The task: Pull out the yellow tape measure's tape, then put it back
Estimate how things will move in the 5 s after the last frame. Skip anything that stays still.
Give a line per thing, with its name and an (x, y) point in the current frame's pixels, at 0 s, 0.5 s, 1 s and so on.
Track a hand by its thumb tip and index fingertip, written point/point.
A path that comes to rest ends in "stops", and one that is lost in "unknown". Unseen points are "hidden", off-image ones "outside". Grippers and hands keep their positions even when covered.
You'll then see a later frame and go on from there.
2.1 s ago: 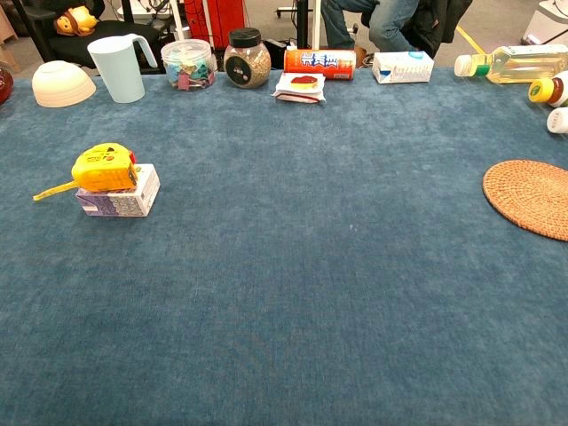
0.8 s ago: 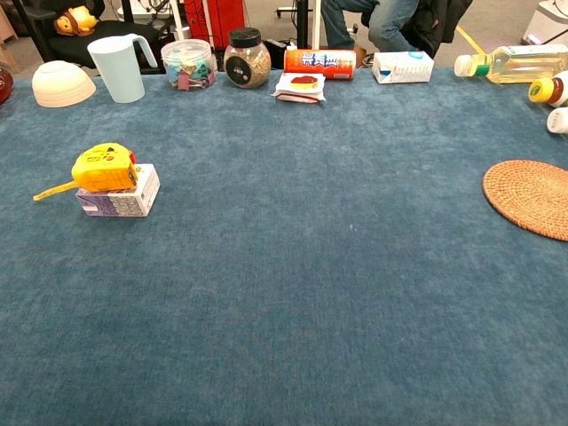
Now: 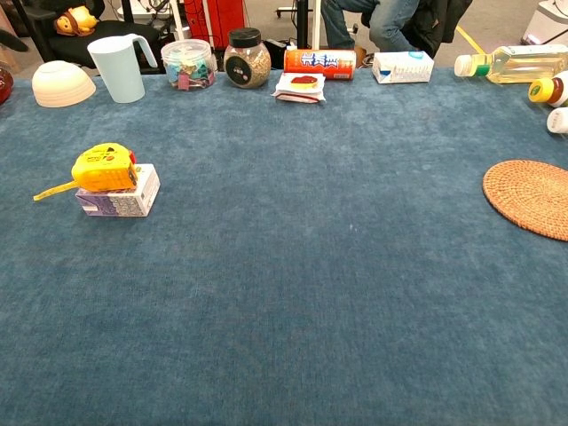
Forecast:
yellow tape measure: (105, 168) (105, 168) (105, 168) (105, 168) (107, 166) (109, 152) (111, 125) (156, 108) (226, 109) (277, 119) (308, 129)
left robot hand: (0, 124)/(28, 50) (29, 162)/(95, 88) (65, 180)/(119, 125) (91, 184)/(134, 138) (100, 185)/(133, 152) (102, 171)/(136, 138) (102, 145)/(141, 109) (145, 129)/(188, 93) (214, 130)/(258, 93) (263, 141)/(308, 104) (294, 151)/(340, 115)
right robot hand: outside outside outside outside outside outside outside outside (530, 145)/(525, 40) (463, 154)/(480, 50) (416, 159)/(442, 60)

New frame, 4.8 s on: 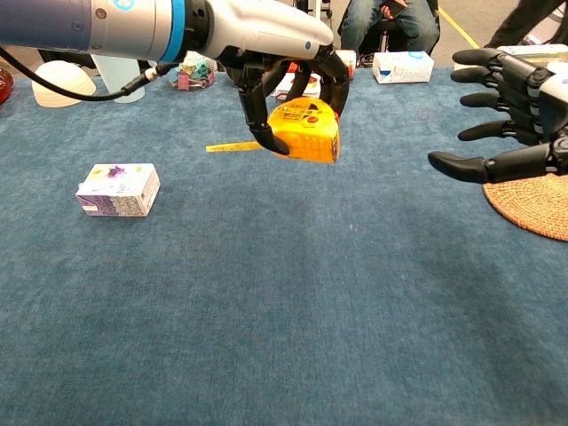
yellow tape measure: (303, 130) (317, 128) (332, 128) (345, 140) (344, 147) (336, 147) (326, 146) (310, 142) (295, 139) (298, 141) (303, 136)
left robot hand: (288, 152)/(335, 116) (302, 149)/(346, 114) (321, 150)/(356, 111) (337, 161)/(369, 120) (336, 167)/(369, 127) (327, 168)/(361, 130) (317, 166)/(351, 129) (300, 161)/(334, 125) (285, 158)/(319, 122) (288, 160)/(323, 125) (294, 156)/(328, 120)
right robot hand: (429, 156)/(453, 57) (398, 163)/(427, 64) (376, 163)/(408, 68) (365, 160)/(400, 68) (362, 162)/(397, 74) (363, 160)/(399, 75) (369, 157)/(405, 76) (381, 153)/(413, 77) (389, 151)/(416, 80) (392, 147)/(396, 125) (394, 144)/(396, 132)

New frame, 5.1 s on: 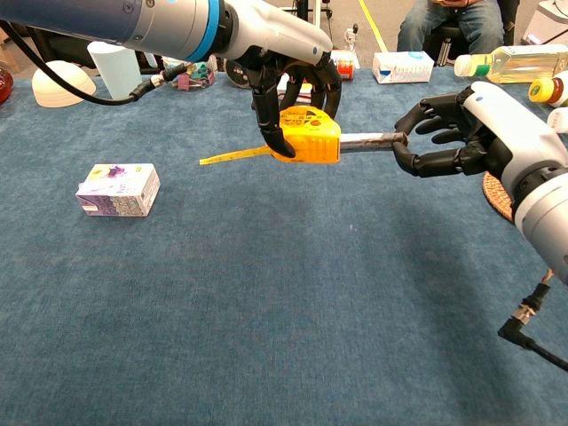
yellow tape measure: (304, 135) (289, 132) (234, 119) (163, 109) (120, 107) (102, 107) (125, 109) (177, 110) (216, 109) (195, 106) (129, 117)
left robot hand: (295, 155)/(329, 119) (278, 151)/(313, 116) (223, 138)/(259, 104) (153, 127)/(191, 95) (111, 126)/(149, 95) (93, 126)/(130, 94) (116, 127)/(152, 96) (168, 129)/(203, 96) (206, 129)/(239, 94) (185, 124)/(218, 90) (119, 136)/(155, 102)
right robot hand: (395, 143)/(398, 130) (401, 144)/(404, 134) (422, 142)/(426, 132) (450, 131)/(454, 122) (486, 120)/(490, 111) (509, 118)/(512, 108) (492, 112)/(495, 102) (430, 108)/(431, 99) (384, 129)/(391, 84) (395, 152)/(407, 51) (417, 153)/(424, 51)

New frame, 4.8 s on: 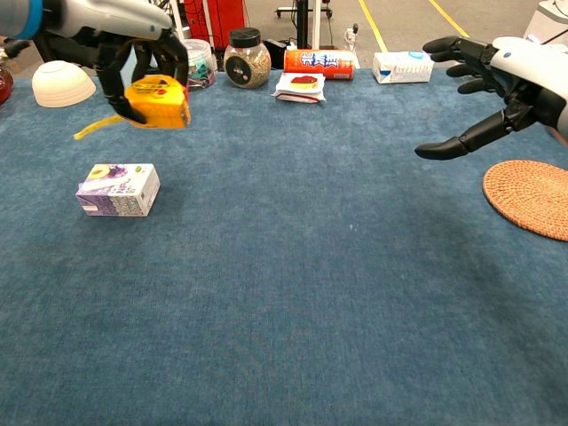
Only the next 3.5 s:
yellow tape measure: (156, 102) (88, 140) (96, 153) (102, 164) stops
left robot hand: (146, 121)/(181, 87) (78, 158)/(115, 125) (86, 171)/(123, 138) (92, 182)/(130, 149) (88, 186)/(139, 140) (68, 159)/(122, 100) (0, 93)/(37, 51) outside
right robot hand: (415, 150)/(423, 48) (420, 157)/(425, 57) (424, 156)/(430, 56) (427, 155)/(435, 56) (430, 151)/(438, 53) (442, 143)/(447, 49) (481, 130)/(477, 53) outside

